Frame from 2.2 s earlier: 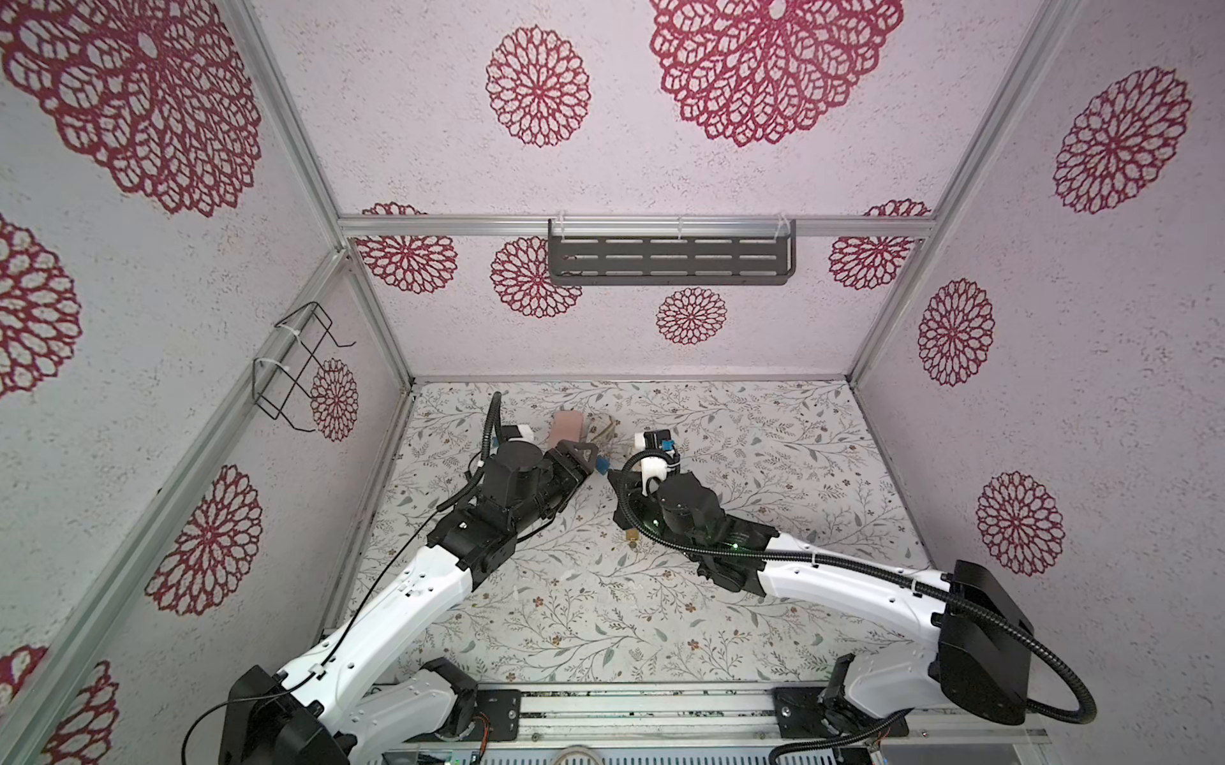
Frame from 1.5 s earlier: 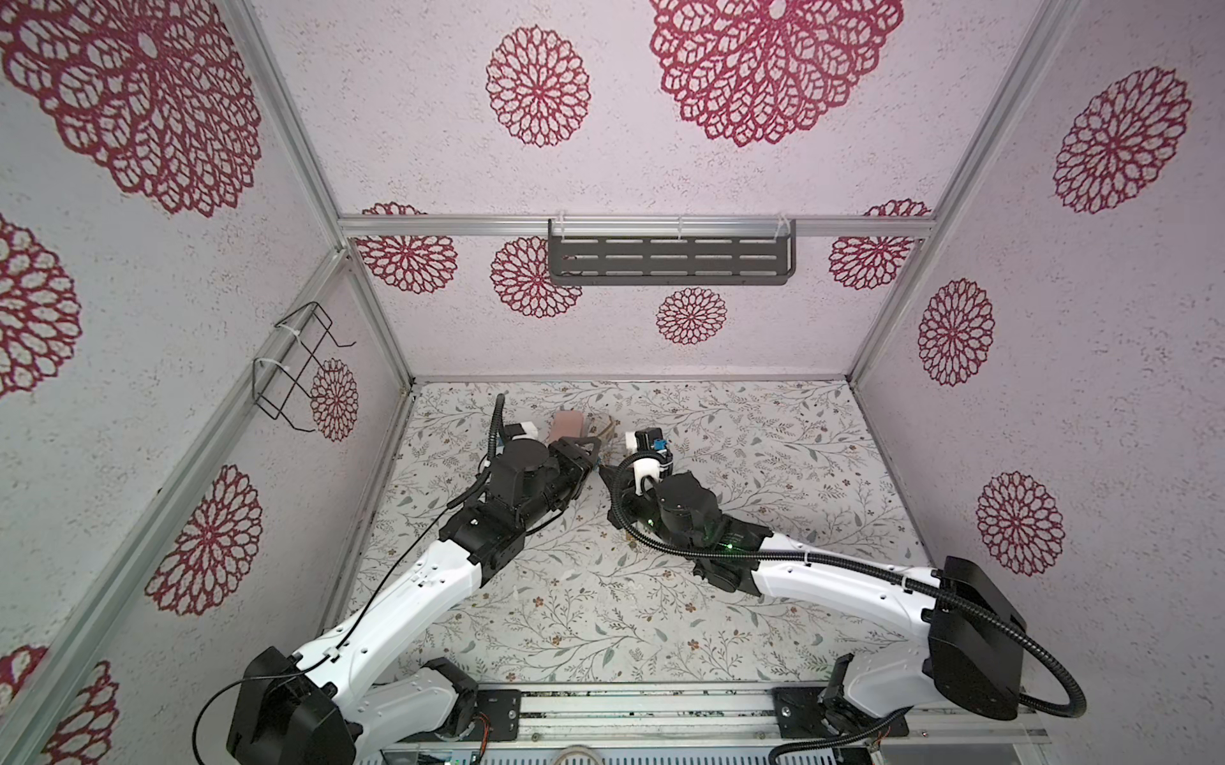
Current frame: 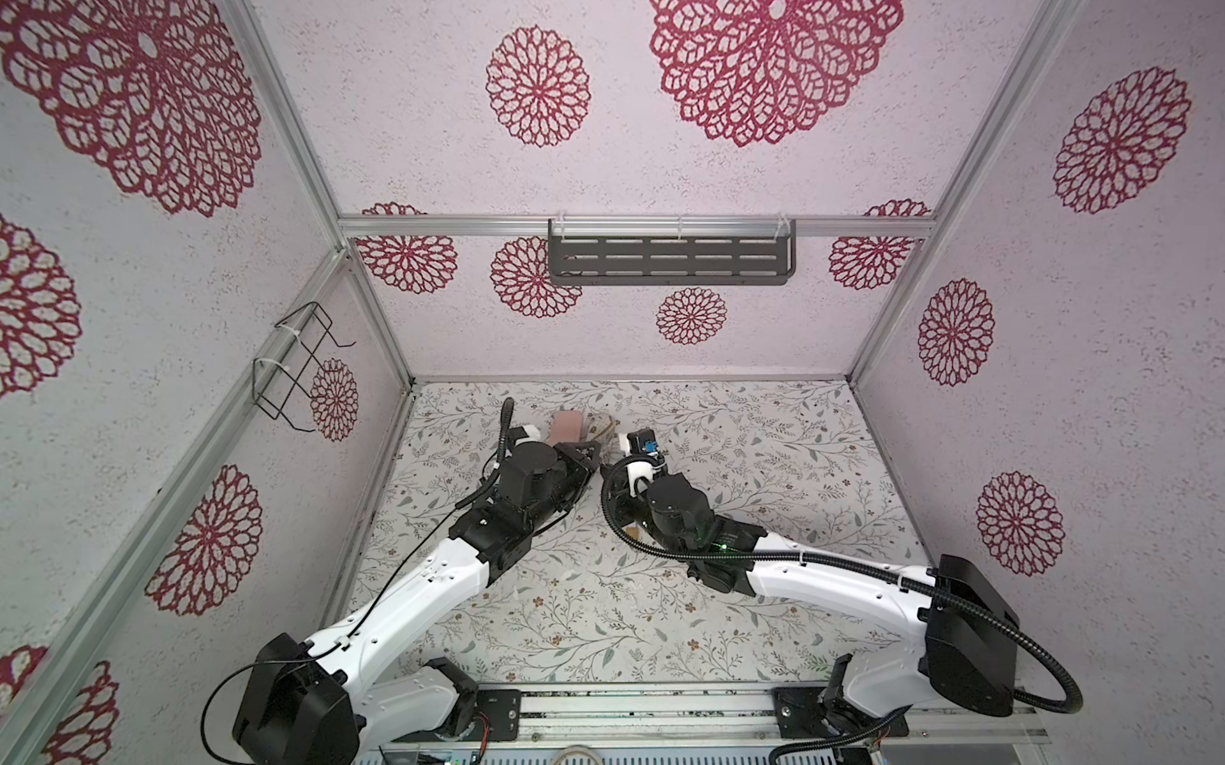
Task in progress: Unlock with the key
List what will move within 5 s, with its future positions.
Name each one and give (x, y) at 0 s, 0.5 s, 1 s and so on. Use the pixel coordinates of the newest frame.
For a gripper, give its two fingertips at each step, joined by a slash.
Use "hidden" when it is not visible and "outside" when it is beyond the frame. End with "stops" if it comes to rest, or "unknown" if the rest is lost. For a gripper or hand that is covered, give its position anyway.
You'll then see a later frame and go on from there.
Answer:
small blue padlock: (595, 451) (596, 450) (597, 448) (599, 448) (601, 448) (603, 453) (605, 453) (605, 455) (605, 455) (600, 472) (595, 490)
robot's left gripper: (596, 458)/(601, 446) (602, 452)/(606, 440) (600, 448)/(606, 437) (603, 444)/(607, 434) (608, 444)/(611, 434) (600, 458)/(610, 442) (596, 467)/(611, 442) (601, 464)/(610, 446) (604, 458)/(609, 448) (597, 455)/(605, 446) (591, 478)/(603, 482)
robot's right gripper: (601, 470)/(602, 470) (605, 463)/(606, 463) (603, 462)/(604, 461) (605, 459)/(605, 459) (612, 457)/(612, 457) (615, 460)/(616, 460) (613, 469)/(614, 469) (612, 470)/(613, 470) (612, 470)/(613, 470) (607, 474)/(629, 467) (621, 443)/(656, 437)

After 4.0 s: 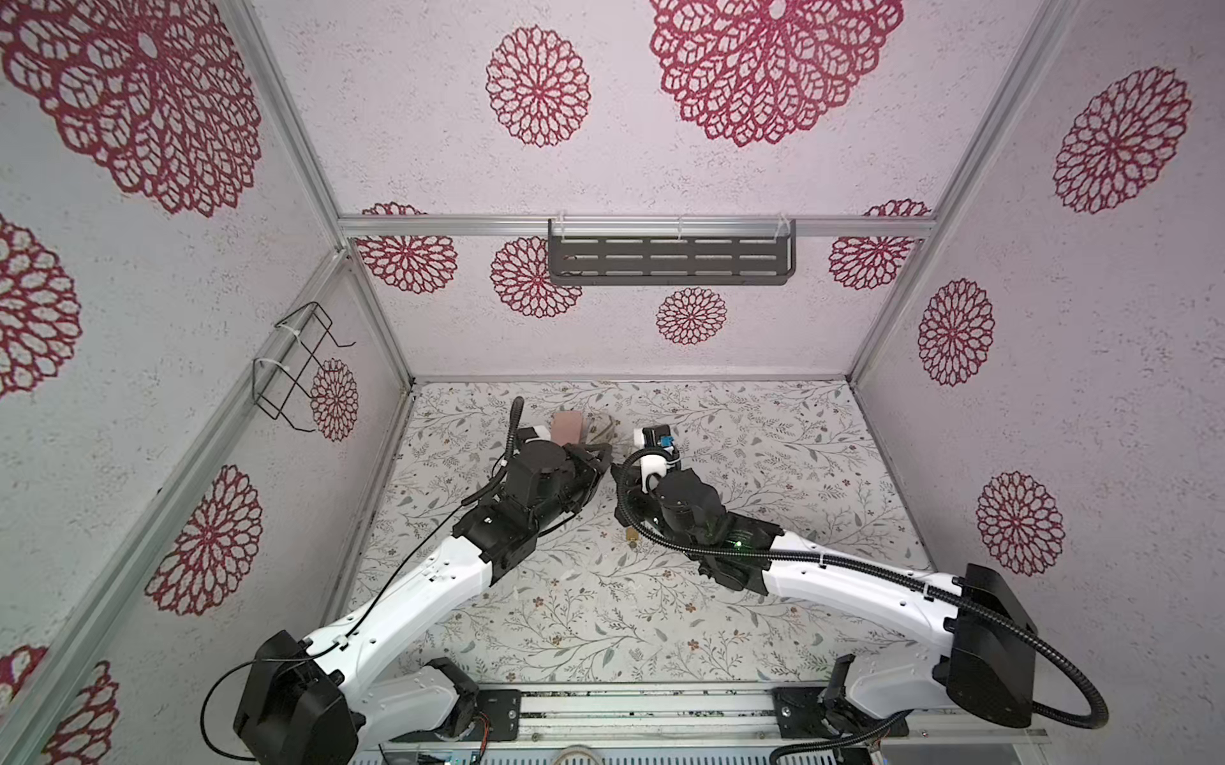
small blue padlock: (605, 455) (600, 472) (595, 490) (601, 487) (604, 487) (600, 471) (600, 444) stops
robot's left gripper: (604, 458)/(609, 448) (597, 455)/(605, 446) (591, 478)/(603, 482) (604, 474)/(616, 483) (605, 474)/(617, 484) (597, 453)/(609, 458) (595, 439)/(604, 435) stops
robot's right gripper: (612, 470)/(613, 470) (607, 474)/(629, 467) (621, 443)/(656, 437) (605, 466)/(642, 455) (603, 468)/(639, 455) (619, 470)/(653, 458) (622, 483)/(635, 474) (608, 466)/(612, 462) stops

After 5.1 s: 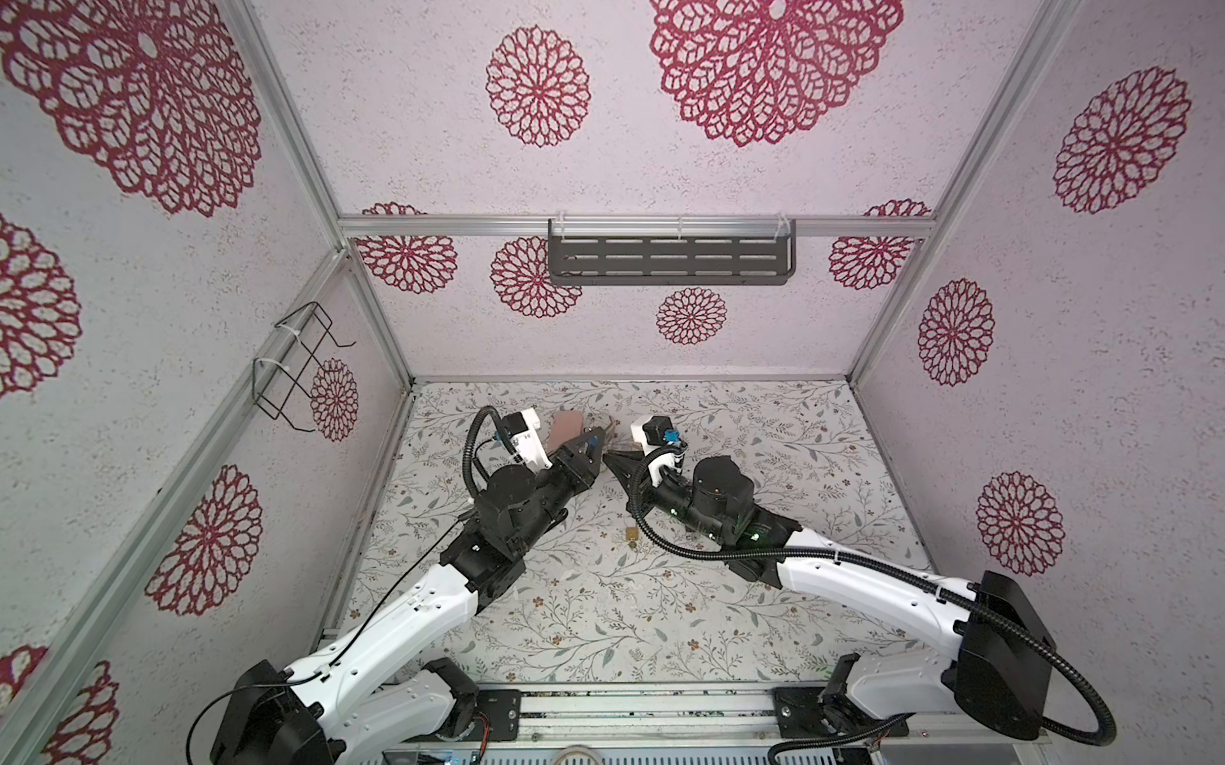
robot's right gripper: (604, 457)/(607, 454) (602, 454)/(603, 453) (603, 437)/(604, 437) (597, 438)/(598, 438) (599, 443)/(600, 443) (600, 444)/(600, 444) (609, 448)/(610, 448) (611, 452)/(612, 452) (622, 438)/(630, 436) (614, 439)/(621, 439) (608, 440)/(612, 440)

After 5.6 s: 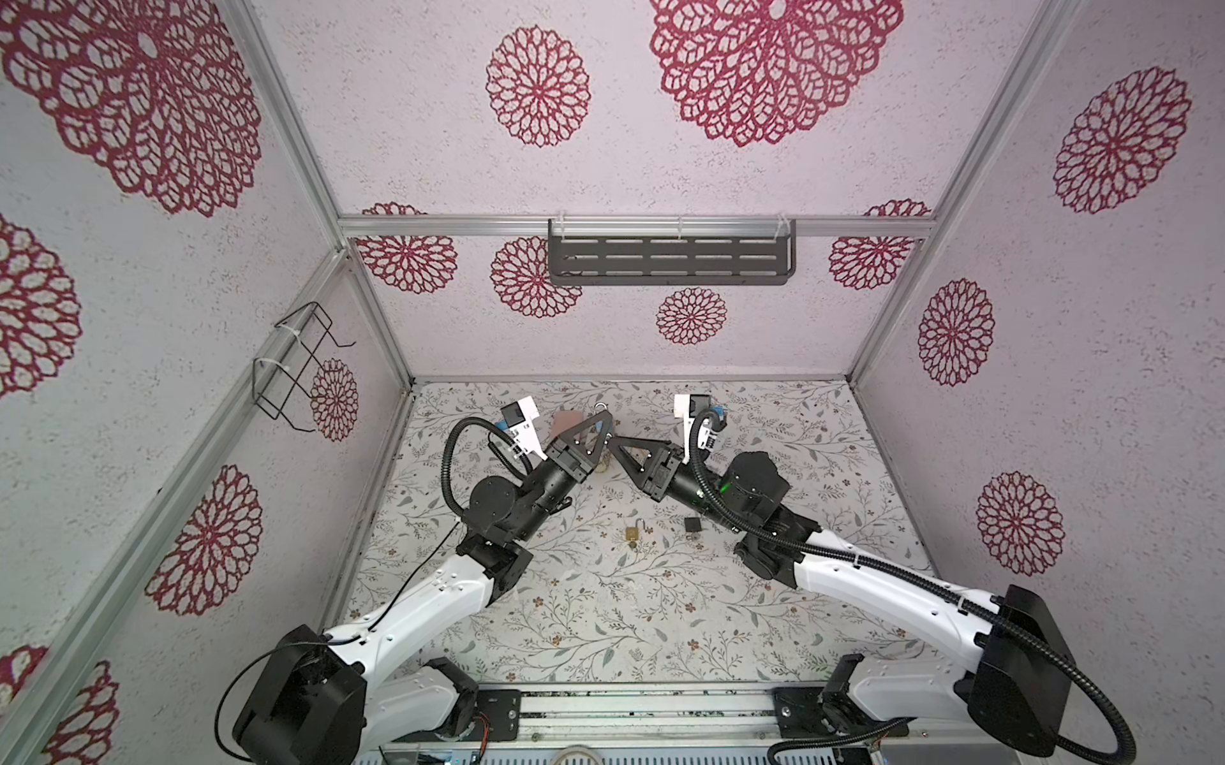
robot's left gripper: (608, 416)/(609, 415) (609, 417)/(610, 415) (610, 417)/(611, 416) (609, 416)/(609, 415) (598, 420)/(608, 416) (579, 418)/(603, 403) (590, 440)/(611, 423) (587, 445)/(602, 430) (589, 440)/(599, 429) (592, 438)/(600, 428) (600, 436)/(605, 425)

